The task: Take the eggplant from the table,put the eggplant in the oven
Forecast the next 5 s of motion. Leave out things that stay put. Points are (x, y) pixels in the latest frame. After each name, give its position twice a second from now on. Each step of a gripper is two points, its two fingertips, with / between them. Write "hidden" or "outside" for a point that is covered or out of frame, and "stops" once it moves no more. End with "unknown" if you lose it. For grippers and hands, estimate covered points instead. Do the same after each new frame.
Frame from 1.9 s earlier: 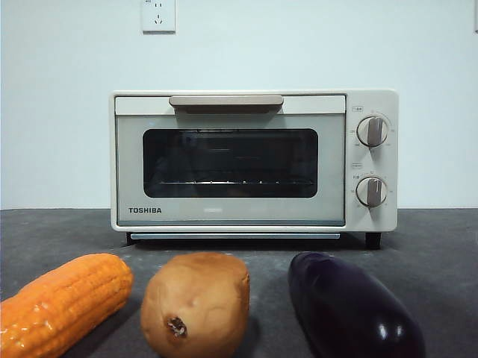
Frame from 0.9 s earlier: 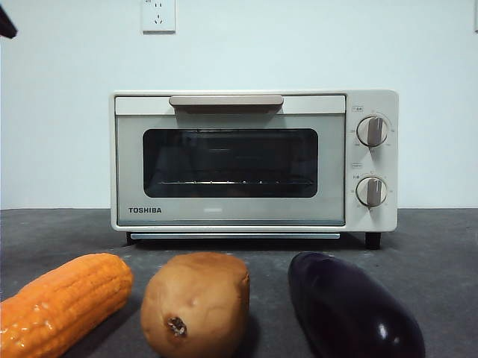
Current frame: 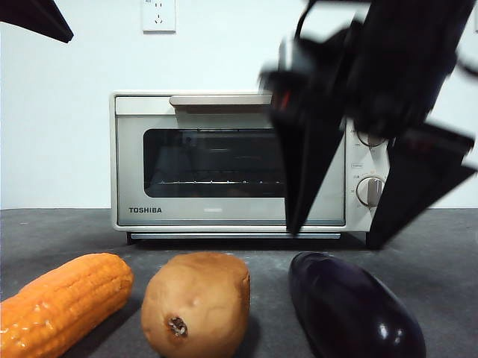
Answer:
purple eggplant: (353, 312) (381, 310) (446, 124) (464, 20) (463, 3) (450, 11) (342, 75) (259, 145) (242, 169) (238, 170) (235, 171)
oven door with glass window: (230, 160) (230, 160) (230, 160) (230, 160) (228, 175) (225, 219) (224, 238) stops
left gripper: (67, 42)/(72, 35) (69, 43)/(74, 36) (153, 59)/(158, 54) (200, 90)/(206, 88) (201, 125)/(209, 122) (160, 113)/(167, 109) (38, 93)/(46, 87) outside outside (7, 100)/(13, 94) (23, 174)/(30, 169)
right gripper: (294, 234)/(373, 248) (306, 319)/(362, 302) (418, 144)/(457, 129) outside outside (401, 19)/(433, 4) (291, 74)/(318, 56) (235, 164)/(244, 145) (215, 186)/(223, 166) (191, 172)/(203, 160) (252, 80)/(261, 76)

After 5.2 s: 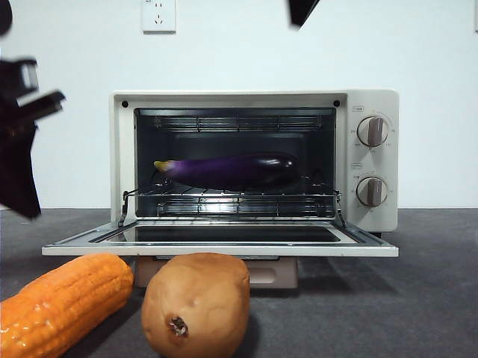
purple eggplant: (235, 172) (235, 172) (235, 170) (236, 162) (239, 158) (244, 162) stops
oven door with glass window: (224, 238) (224, 238) (224, 234) (227, 194) (231, 161) stops
left gripper: (32, 219)/(40, 214) (51, 266)/(59, 260) (69, 265)/(75, 258) (90, 193)/(93, 186) (106, 104)/(107, 98) (96, 55)/(99, 50) outside outside outside outside outside
right gripper: (294, 28)/(300, 26) outside outside outside outside outside (400, 18)/(408, 25) (416, 62)/(421, 70) (437, 88)/(441, 96) (435, 84)/(439, 93) (435, 84)/(439, 93)

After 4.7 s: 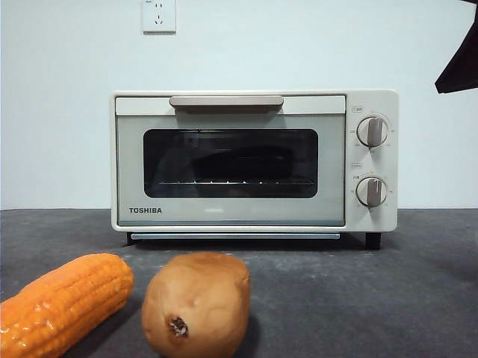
right gripper: (435, 84)/(439, 93) (435, 84)/(439, 93) (435, 84)/(439, 93) (435, 84)/(439, 93) (467, 52)/(471, 60) outside outside outside outside outside outside

